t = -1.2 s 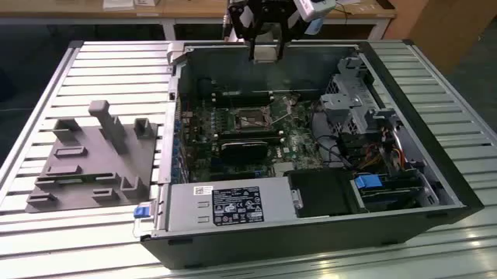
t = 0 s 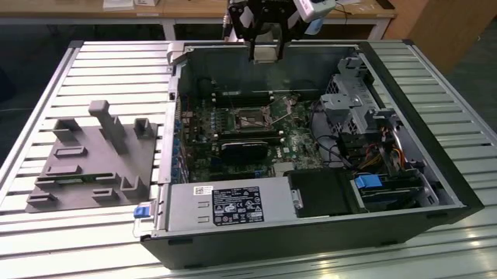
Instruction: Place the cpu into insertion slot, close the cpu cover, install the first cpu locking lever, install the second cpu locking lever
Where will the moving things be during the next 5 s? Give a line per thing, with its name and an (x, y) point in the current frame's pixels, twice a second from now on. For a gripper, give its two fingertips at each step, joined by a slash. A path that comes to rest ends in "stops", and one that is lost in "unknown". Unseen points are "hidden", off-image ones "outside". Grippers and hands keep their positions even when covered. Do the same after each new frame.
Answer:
silver square CPU: (265, 53) (264, 57) (264, 60) (264, 63) (263, 67) (262, 71) (261, 74) (260, 78) (260, 82) (259, 86) (258, 90)
gripper: (276, 64)/(253, 64) (275, 66)/(253, 66) (275, 68)/(253, 68) (274, 71)/(252, 71) (273, 75)/(252, 75) (272, 79)/(251, 79) (272, 82)/(251, 83) (271, 86)/(250, 86) (270, 89)/(249, 90) (269, 93)/(248, 93) (268, 96)/(248, 96)

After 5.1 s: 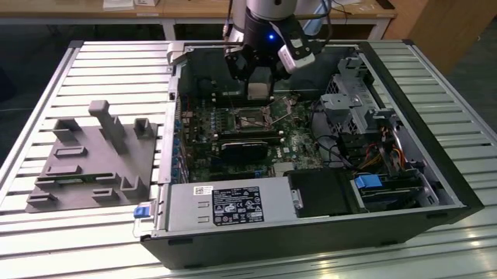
gripper: (268, 97)/(248, 97) (267, 100)/(247, 100) (267, 101)/(247, 100) (267, 102)/(248, 100) (268, 102)/(248, 99) (268, 103)/(249, 99) (268, 104)/(249, 98) stops

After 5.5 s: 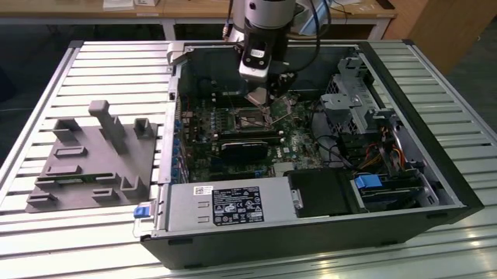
gripper: (268, 108)/(253, 97) (268, 109)/(254, 97) (268, 110)/(256, 97) (267, 111)/(257, 98) (267, 111)/(258, 98) (266, 112)/(259, 98) (266, 113)/(260, 99) (265, 114)/(261, 100) (264, 116)/(260, 102) stops

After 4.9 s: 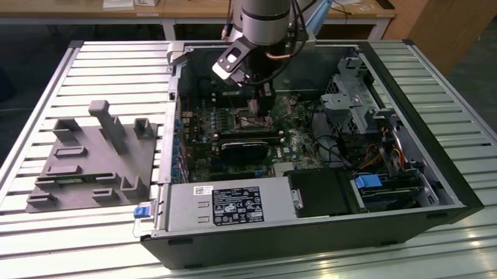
silver square CPU: (259, 105) (258, 108) (257, 110) (255, 112) (254, 114) (253, 116) stops
gripper: (262, 119)/(259, 105) (261, 121)/(258, 107) (260, 123)/(257, 109) (257, 125)/(254, 111) (255, 126)/(253, 112) (254, 128)/(251, 114) stops

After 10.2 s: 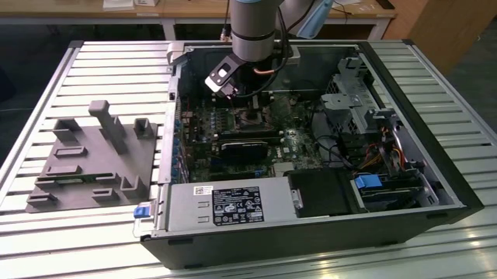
gripper: (252, 122)/(252, 119) (252, 120)/(252, 120) (252, 121)/(252, 121) (252, 121)/(252, 121) (252, 121)/(252, 121) (252, 121)/(252, 121) (252, 118)/(252, 118) (253, 113)/(253, 113) (254, 108)/(254, 108) stops

